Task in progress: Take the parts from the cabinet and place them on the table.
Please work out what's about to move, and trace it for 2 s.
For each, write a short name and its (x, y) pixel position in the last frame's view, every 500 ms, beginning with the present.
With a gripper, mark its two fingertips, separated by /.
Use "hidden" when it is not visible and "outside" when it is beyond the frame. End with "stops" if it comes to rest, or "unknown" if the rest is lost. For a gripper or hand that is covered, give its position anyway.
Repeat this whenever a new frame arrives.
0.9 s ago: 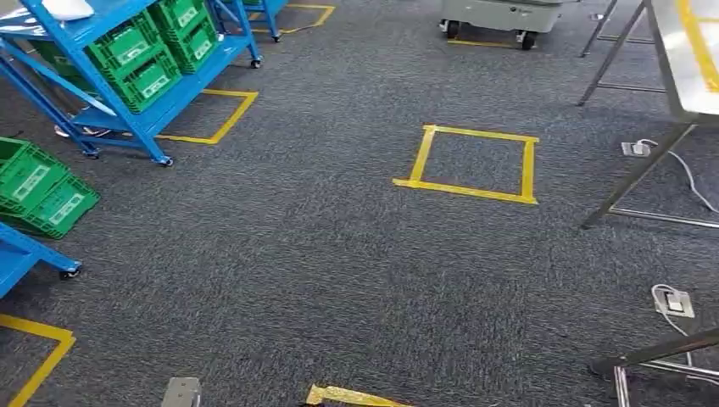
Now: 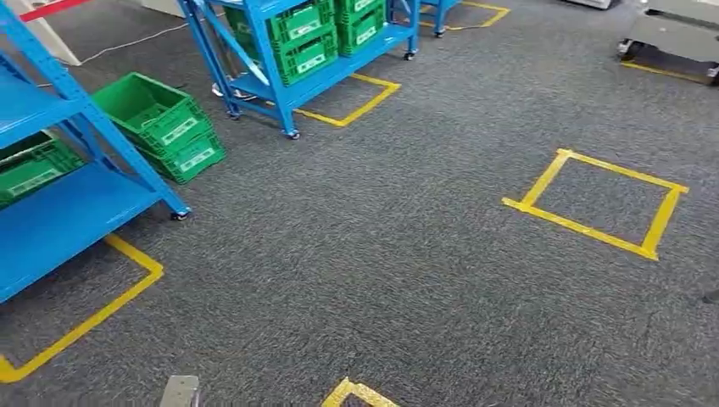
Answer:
left gripper: (176, 378)/(192, 379) (178, 377)/(193, 378) (175, 377)/(191, 378) (160, 380)/(177, 380) (154, 381)/(172, 380)

